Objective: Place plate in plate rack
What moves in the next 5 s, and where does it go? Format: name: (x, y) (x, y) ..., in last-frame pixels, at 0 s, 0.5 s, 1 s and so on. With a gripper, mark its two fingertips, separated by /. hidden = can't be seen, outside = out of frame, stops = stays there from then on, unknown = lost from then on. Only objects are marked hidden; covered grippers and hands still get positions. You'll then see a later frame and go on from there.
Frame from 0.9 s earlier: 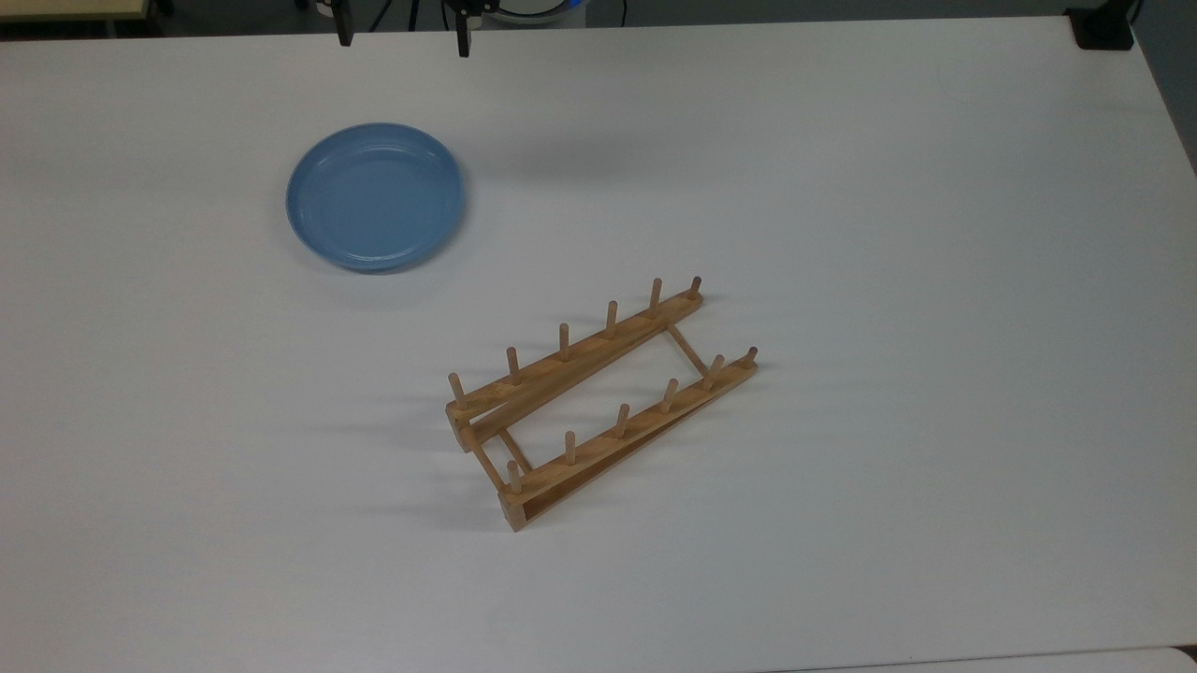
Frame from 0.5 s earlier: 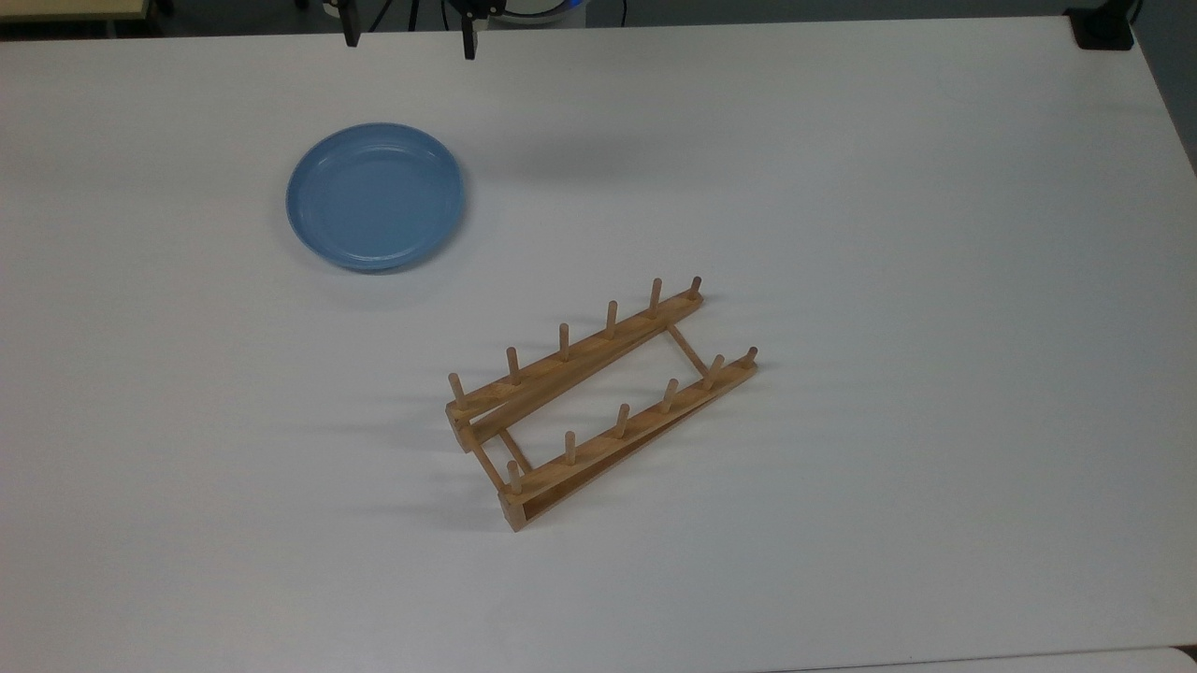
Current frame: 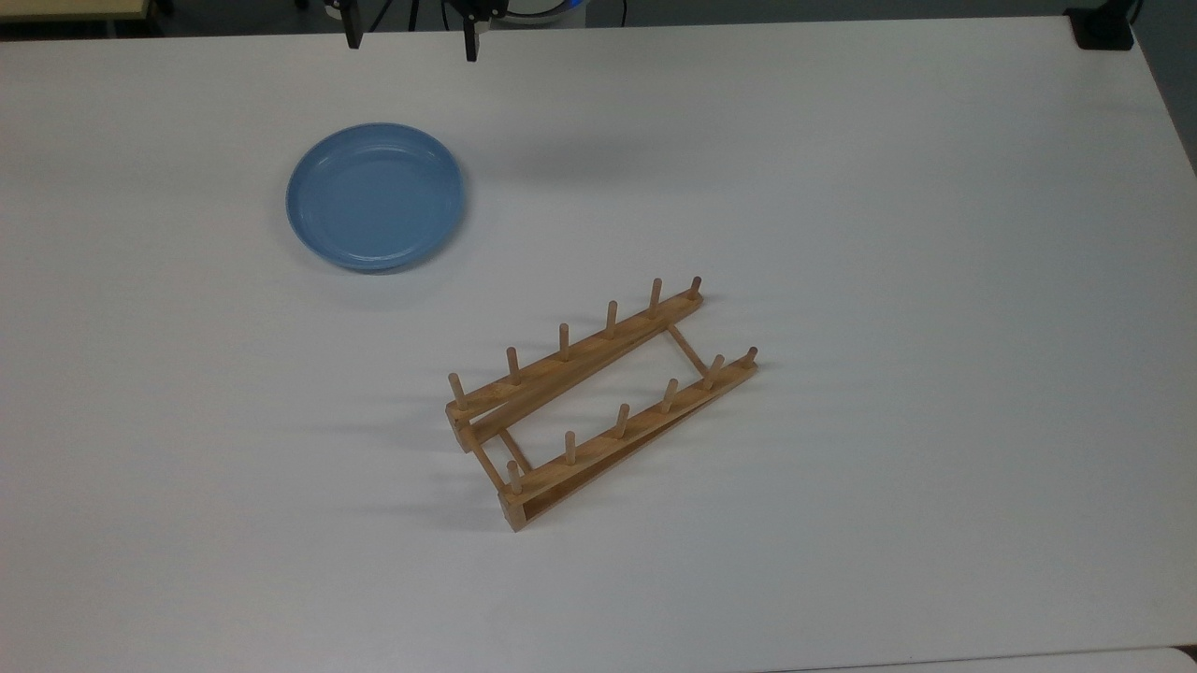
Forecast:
blue plate: (374, 196) (374, 196) (374, 196) (374, 196) (374, 196) (374, 196) (374, 196) (373, 198) (366, 199) (362, 207) (337, 217)
black two-finger gripper: (353, 47)/(471, 58) (349, 47)/(467, 56) (319, 47)/(436, 37) (273, 67)/(382, 53) (233, 127)/(332, 115) (236, 193)/(321, 184) (265, 217)/(313, 214) (276, 219)/(300, 218) (271, 222)/(290, 222) (269, 224)/(284, 224) (241, 212)/(254, 212)

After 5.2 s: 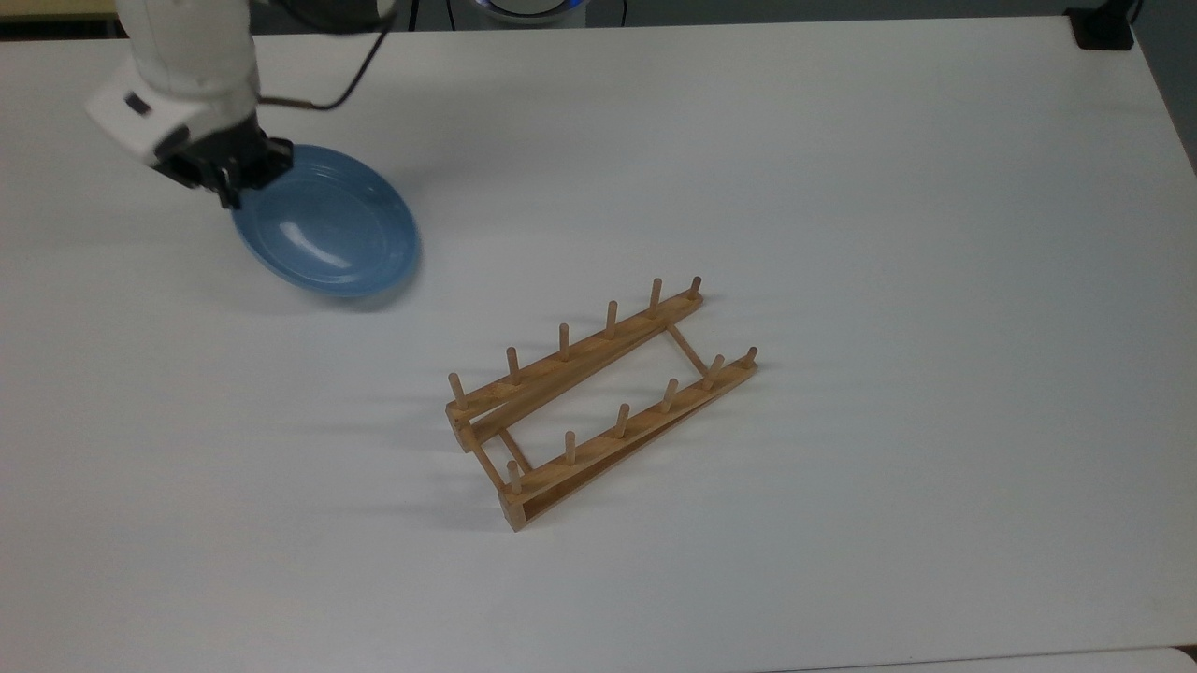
blue plate: (324, 221) (283, 177) (365, 190) (462, 261) (522, 344) (543, 358) (540, 367) (555, 372) stops
black two-finger gripper: (224, 206)/(237, 206) (165, 143)/(180, 144) (234, 127)/(251, 132) (352, 155)/(371, 159) (433, 238)/(452, 242) (459, 261)/(478, 263) (461, 269)/(481, 272) (471, 265)/(512, 289) (439, 218)/(538, 292) (414, 143)/(518, 216) (430, 0)/(539, 43)

